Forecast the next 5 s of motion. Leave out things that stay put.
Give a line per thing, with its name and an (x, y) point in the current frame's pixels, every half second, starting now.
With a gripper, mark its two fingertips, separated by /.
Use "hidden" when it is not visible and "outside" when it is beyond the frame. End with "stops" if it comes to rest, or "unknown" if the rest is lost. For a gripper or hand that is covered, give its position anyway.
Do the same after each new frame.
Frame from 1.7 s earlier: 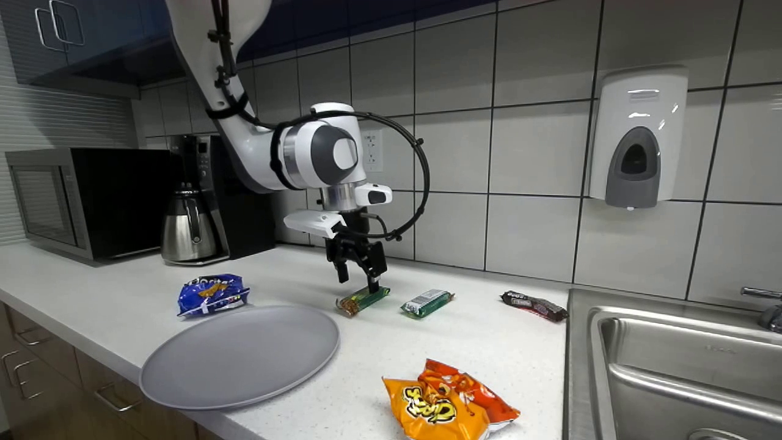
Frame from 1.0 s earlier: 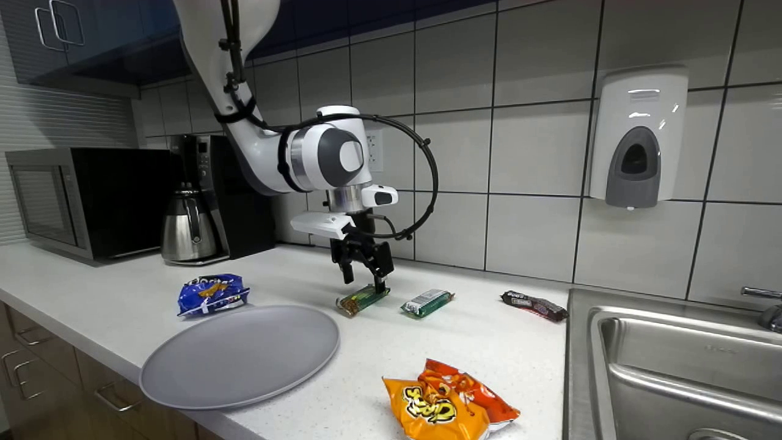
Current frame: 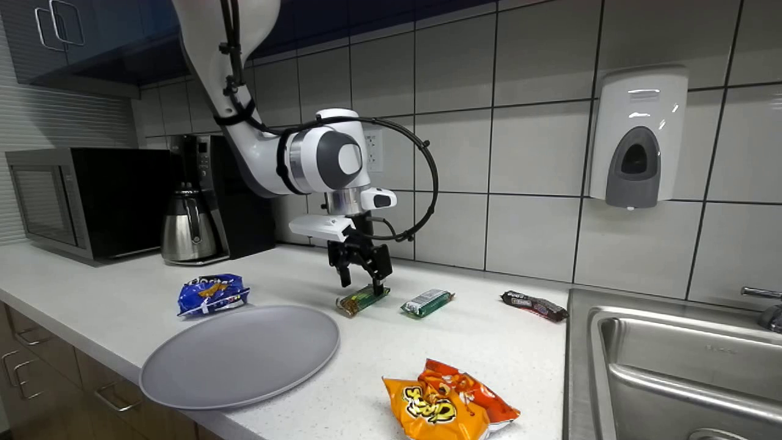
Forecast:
green and yellow granola bar: (363, 299) (363, 299) (363, 299) (364, 298) (363, 294) (354, 291) (339, 291) (319, 293) (297, 297) (274, 301) (270, 307)
gripper: (378, 295)/(346, 287) (377, 300)/(347, 292) (370, 302)/(356, 299) (371, 301)/(357, 297) (371, 296)/(357, 293) (362, 294)/(350, 289) (345, 294)/(336, 289) (324, 293)/(318, 288) (293, 292)/(292, 286) (275, 303)/(278, 296) (268, 313)/(273, 306)

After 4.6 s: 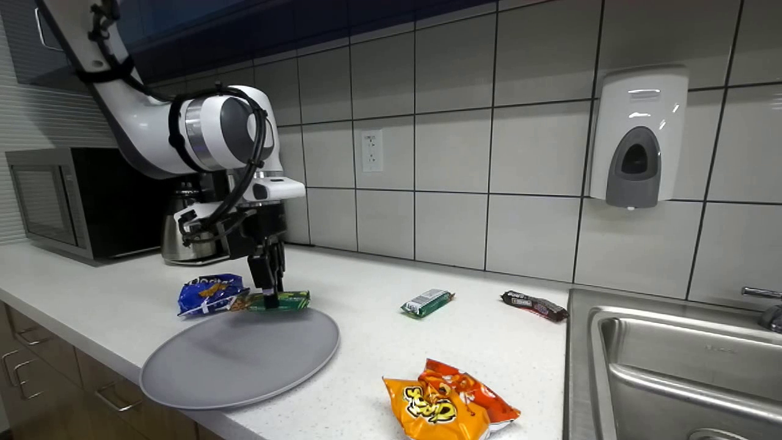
green and yellow granola bar: (270, 302) (270, 308) (269, 314) stops
gripper: (274, 305)/(277, 298) (268, 314)/(273, 307) (271, 316)/(276, 309) (268, 315)/(278, 302) (269, 311)/(280, 296) (287, 304)/(295, 289) (323, 300)/(321, 286) (366, 298)/(352, 285) (395, 300)/(371, 289) (413, 299)/(387, 289) (431, 303)/(401, 290)

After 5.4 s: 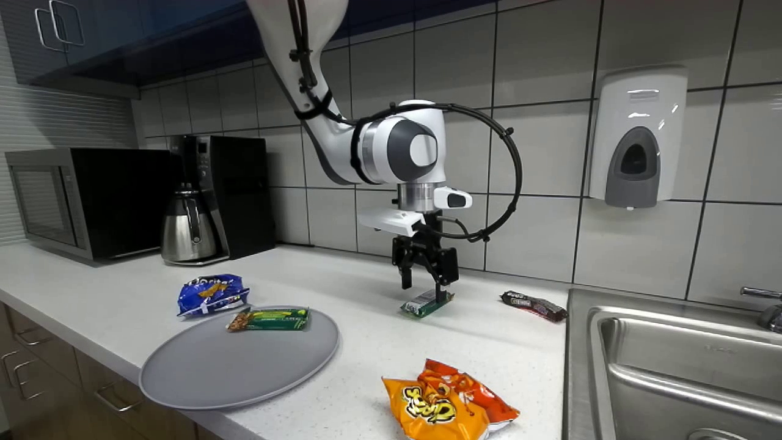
green and white snack bar: (428, 303) (428, 303) (429, 303) (428, 300) (423, 293) (410, 287) (381, 285) (347, 290) (311, 298) (299, 309) (290, 320)
gripper: (441, 303)/(407, 290) (443, 307)/(408, 296) (443, 311)/(421, 303) (440, 307)/(426, 303) (437, 300)/(423, 296) (421, 293)/(409, 288) (391, 291)/(380, 286) (352, 296)/(345, 290) (315, 305)/(312, 298) (294, 317)/(294, 310) (286, 328)/(288, 319)

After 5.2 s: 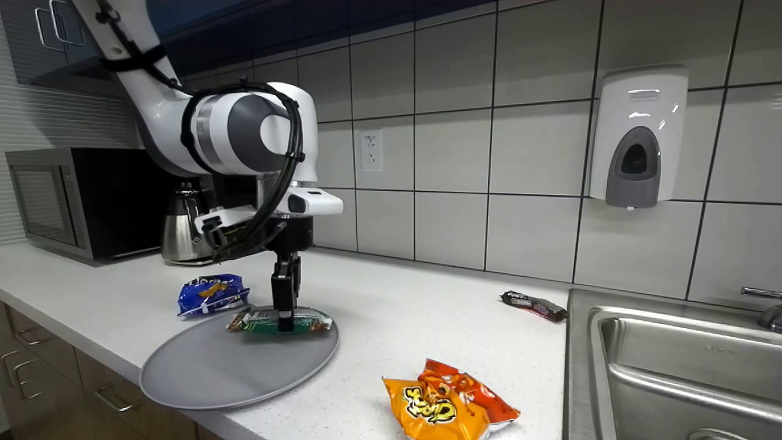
gripper: (287, 329)/(288, 320) (286, 337)/(288, 325) (286, 335)/(291, 314) (297, 331)/(300, 310) (327, 319)/(321, 299) (368, 315)/(349, 296) (414, 315)/(380, 299) (457, 316)/(414, 302) (500, 313)/(449, 303) (546, 308)/(485, 302) (571, 309)/(510, 307)

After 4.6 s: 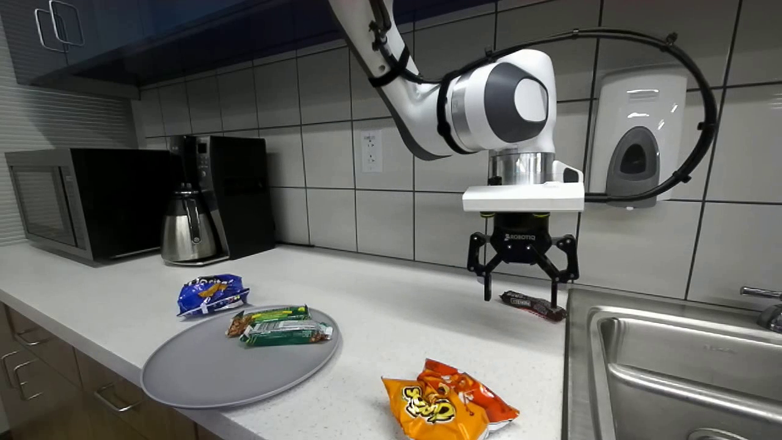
gripper: (552, 309)/(491, 303) (573, 309)/(513, 308) (580, 311)/(526, 314) (581, 308)/(532, 314) (577, 304)/(532, 312) (567, 304)/(526, 311) (563, 303)/(523, 311) (554, 312)/(531, 316) (547, 316)/(538, 317) stops

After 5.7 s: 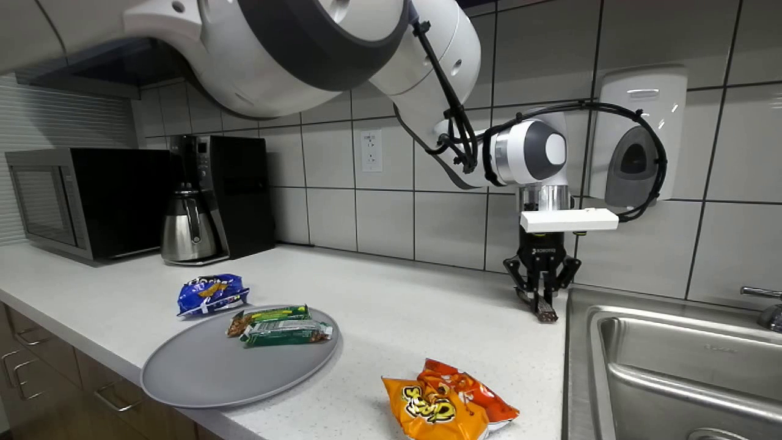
dark brown candy bar: (536, 304) (535, 303) (535, 303) (535, 303) (535, 303) (535, 303) (535, 303) (536, 303) (534, 300) (531, 293) (529, 290)
gripper: (548, 314)/(537, 315) (545, 313)/(534, 313) (554, 311)/(525, 311) (567, 307)/(519, 307) (567, 307)/(519, 307) (567, 307)/(519, 307) (566, 307)/(519, 308) (559, 311)/(524, 311) (545, 313)/(534, 313) (542, 304)/(532, 304) (540, 299)/(529, 300)

